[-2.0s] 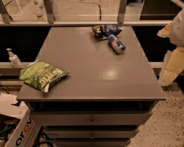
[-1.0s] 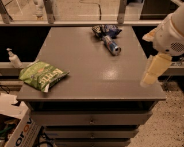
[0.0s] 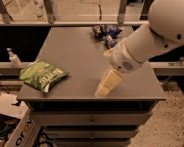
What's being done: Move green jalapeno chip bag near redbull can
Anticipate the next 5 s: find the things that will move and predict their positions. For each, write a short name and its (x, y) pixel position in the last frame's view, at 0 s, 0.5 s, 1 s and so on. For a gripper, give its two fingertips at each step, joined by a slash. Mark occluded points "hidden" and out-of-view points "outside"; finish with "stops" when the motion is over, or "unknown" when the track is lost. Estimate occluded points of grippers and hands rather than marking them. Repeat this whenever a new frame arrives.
green jalapeno chip bag: (43, 76) (43, 76) (43, 76) (43, 76) (43, 76) (43, 76) (43, 76) (41, 76) (39, 78) (37, 80) (36, 82)
robot gripper: (98, 95)/(104, 54) (81, 98)/(90, 58) (65, 100)/(78, 60) (65, 101)/(78, 61) (63, 100)/(77, 62) (56, 97)/(72, 62) (46, 94)/(63, 60) (41, 94)/(56, 62) (40, 90)/(52, 67) (41, 85)/(48, 71) (45, 80)/(47, 76)

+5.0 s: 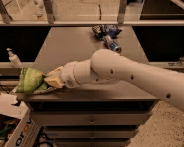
green jalapeno chip bag: (36, 82) (38, 81) (46, 78) (55, 75) (62, 69) (73, 63) (87, 61) (101, 62) (112, 60) (116, 62) (119, 64)
robot gripper: (45, 80)/(47, 76) (48, 78)/(49, 74) (55, 74)/(56, 71) (64, 71)/(66, 67) (70, 65)/(72, 61) (82, 58)/(83, 54) (95, 55)/(96, 52) (108, 56)/(109, 52) (119, 55)/(121, 51) (123, 56)/(124, 52) (125, 59)/(126, 55)

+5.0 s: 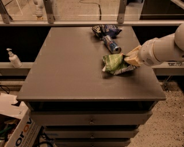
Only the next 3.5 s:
green jalapeno chip bag: (119, 64) (118, 64) (117, 63) (115, 64) (112, 66) stops
robot gripper: (125, 59)/(126, 55) (123, 60)/(124, 56) (121, 61)/(122, 57) (120, 62)/(123, 53) (117, 71)/(128, 45) (119, 72)/(134, 39) (120, 67)/(137, 36) (120, 68)/(138, 40)

